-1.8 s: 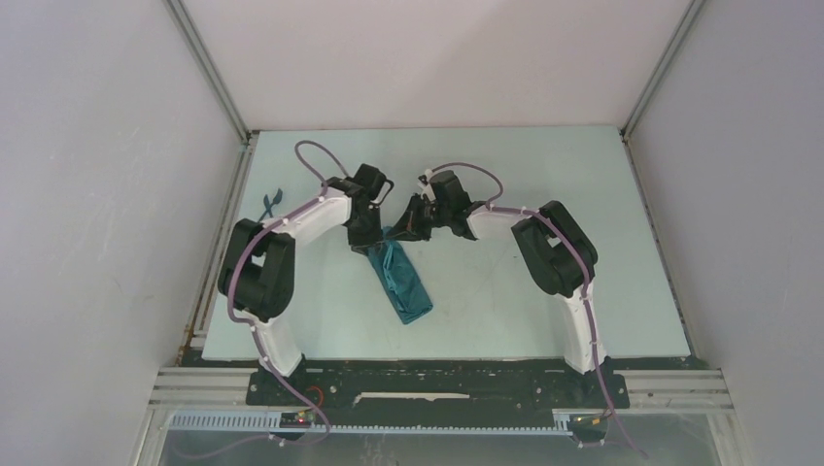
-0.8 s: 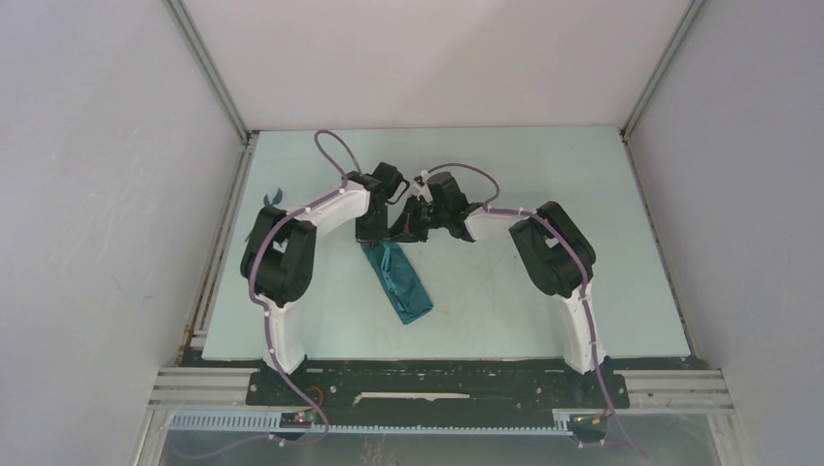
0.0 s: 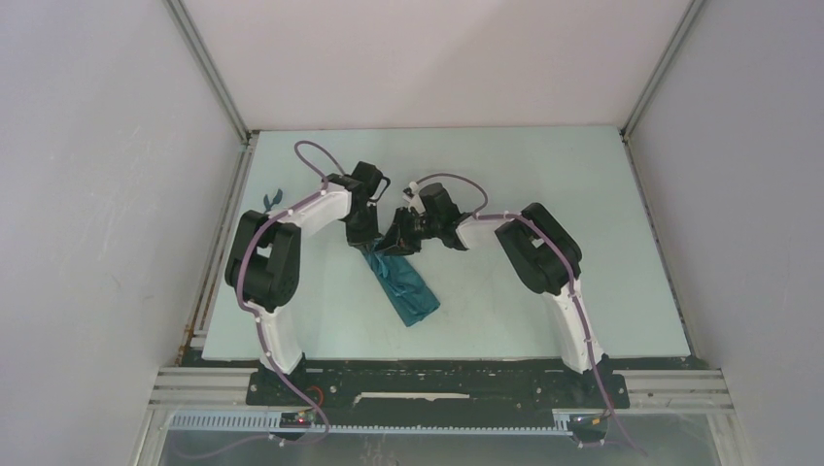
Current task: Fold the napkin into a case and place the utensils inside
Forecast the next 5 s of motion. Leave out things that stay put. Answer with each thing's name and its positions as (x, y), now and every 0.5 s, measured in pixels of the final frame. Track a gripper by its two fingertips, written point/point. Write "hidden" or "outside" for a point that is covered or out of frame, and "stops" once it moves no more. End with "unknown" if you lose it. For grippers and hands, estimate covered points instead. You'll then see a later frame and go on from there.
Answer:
robot's right gripper: (376, 251)/(380, 253) (378, 246)/(383, 249) (382, 244)/(382, 244) (377, 253)/(377, 253) (373, 255)/(374, 256) (375, 251)/(379, 254) (370, 245)/(370, 245) (361, 257)/(361, 257) (372, 258)/(375, 261) (375, 256)/(377, 258) (363, 262)/(363, 262)

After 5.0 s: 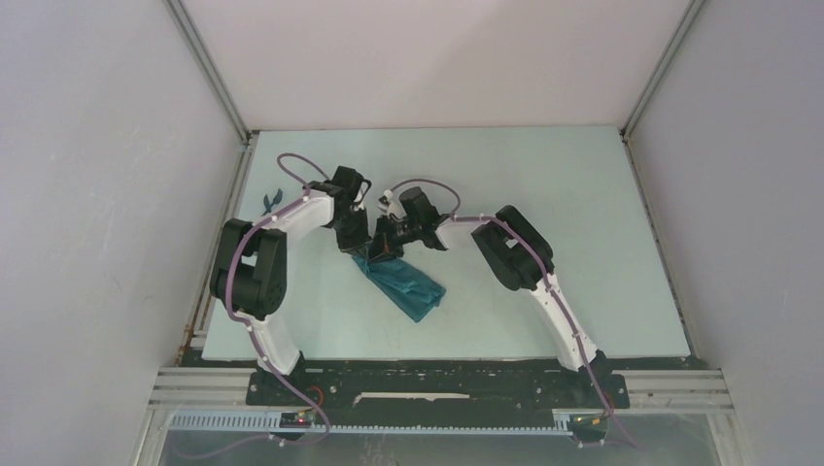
robot's left gripper: (368, 257)/(368, 257) (368, 257)/(368, 257) (368, 257)/(368, 257) (369, 257)/(369, 257) (360, 252)/(374, 248) (351, 253)/(353, 251) (348, 257)/(352, 256) (350, 261)/(353, 259) (352, 263)/(355, 262) (351, 250)/(352, 250) (360, 247)/(360, 247)

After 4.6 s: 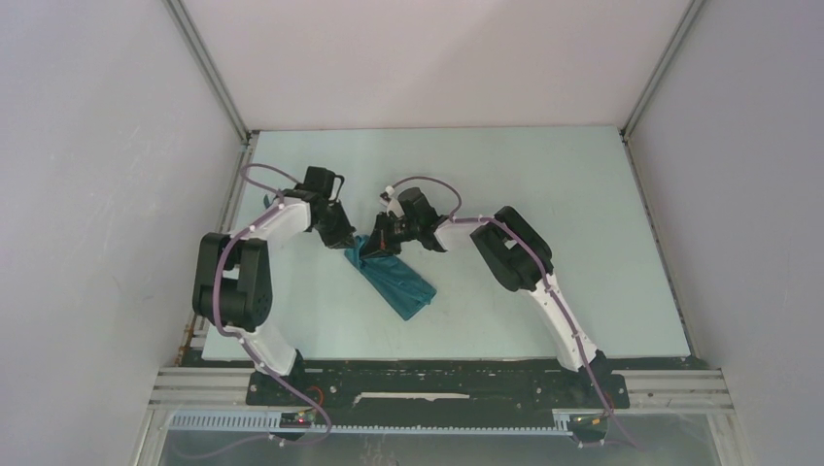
robot's left gripper: (355, 245)/(355, 245) (361, 247)/(361, 247) (362, 250)/(362, 250) (362, 250)/(362, 250) (362, 250)/(362, 250) (362, 250)/(362, 250) (359, 249)/(361, 248) (356, 287)/(361, 283) (384, 309)/(384, 309) stops
robot's right gripper: (359, 258)/(359, 258) (359, 258)/(359, 258) (365, 265)/(370, 265) (404, 285)/(413, 273) (406, 293)/(413, 277) (406, 293)/(411, 280) (405, 287)/(407, 283) (406, 286)/(406, 286) (399, 285)/(399, 285) (392, 293)/(392, 293) (388, 297)/(388, 297)

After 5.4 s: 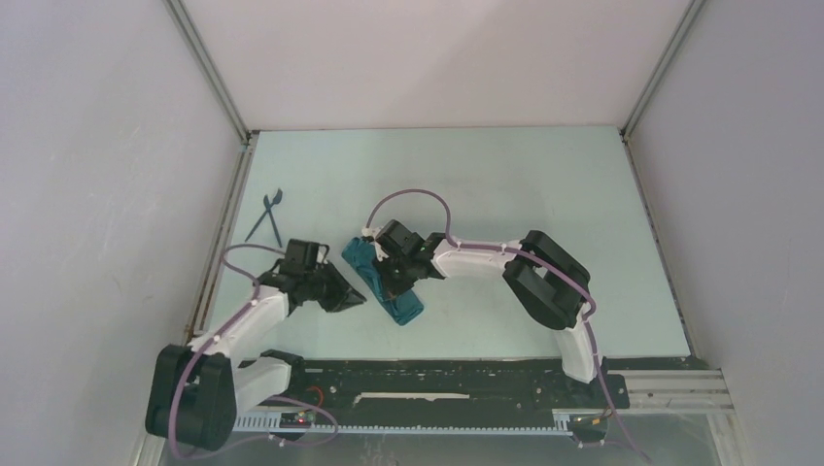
teal cloth napkin: (382, 281) (383, 281) (384, 281) (384, 281) (383, 281) (382, 282) (382, 282) (380, 287) (383, 294) (397, 293) (405, 290)
robot's left gripper: (363, 300)/(364, 299) (368, 264)/(368, 264) (365, 257)/(365, 257) (359, 258)/(359, 258) (356, 260)/(356, 260) (356, 261)/(356, 261) (355, 261)/(355, 261) (353, 262)/(353, 262) (330, 234)/(342, 226) (323, 250)/(337, 241) (368, 280)/(373, 277)
robot's right gripper: (386, 297)/(386, 297) (384, 297)/(384, 297) (384, 298)/(384, 298) (387, 307)/(395, 302) (379, 287)/(389, 284) (377, 306)/(393, 292) (364, 302)/(378, 286) (375, 286)/(375, 286) (372, 303)/(372, 303) (390, 296)/(390, 296) (418, 276)/(429, 280)

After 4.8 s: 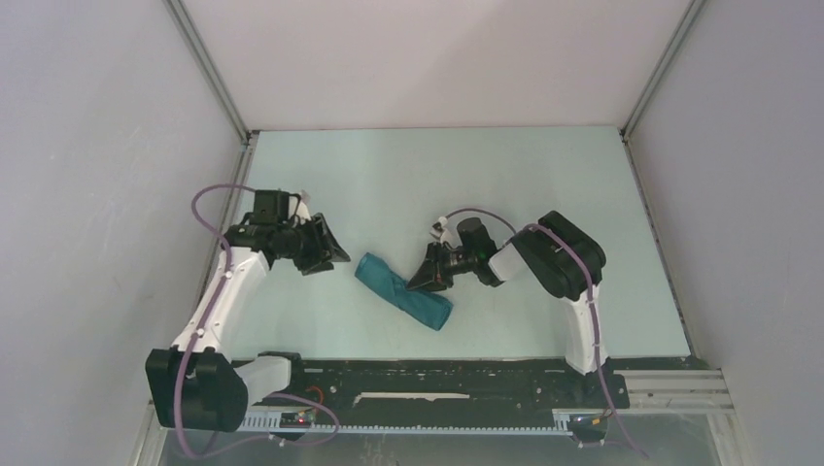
teal cloth napkin: (404, 292) (405, 288) (404, 285) (401, 284) (401, 278) (402, 269) (404, 259) (394, 241) (386, 231) stops
robot's left gripper: (334, 266)/(348, 258) (380, 270)/(380, 270) (380, 266)/(382, 264) (376, 251)/(379, 249) (363, 258)/(368, 255) (355, 240)/(371, 231) (348, 276)/(365, 266) (354, 291)/(372, 282) (383, 268)/(390, 266) (380, 275)/(386, 274) (370, 261)/(393, 259)
robot's right gripper: (408, 286)/(411, 288) (413, 287)/(426, 285) (409, 329)/(422, 326) (407, 329)/(421, 326) (422, 302)/(437, 301) (448, 245)/(465, 246) (432, 264)/(445, 272) (393, 209)/(406, 214) (435, 243)/(452, 248) (444, 259)/(461, 264) (450, 264)/(467, 268)

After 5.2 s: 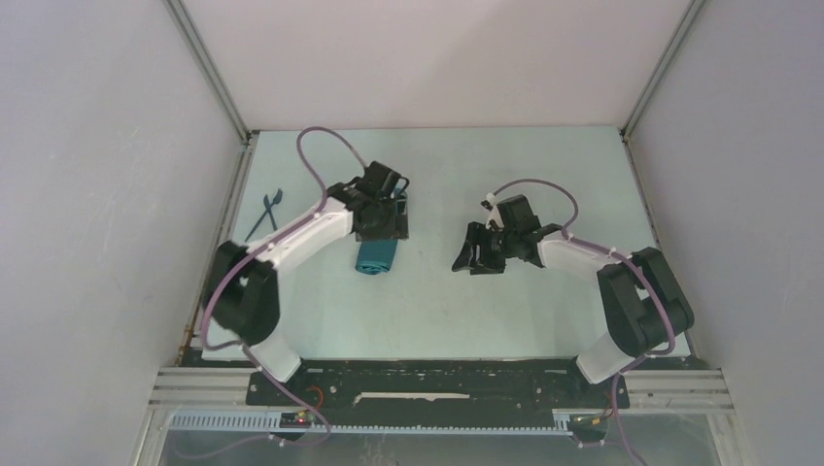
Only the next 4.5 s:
teal cloth napkin: (381, 230) (379, 229) (366, 220) (346, 208) (340, 205) stops
robot's left gripper: (376, 239)/(403, 237) (383, 236)/(402, 238) (363, 219)/(377, 220) (341, 195)/(355, 196) (289, 178)/(314, 176) (247, 222)/(265, 217) (257, 214)/(271, 210) (260, 217)/(273, 213) (269, 225)/(282, 220) (287, 237)/(287, 237)

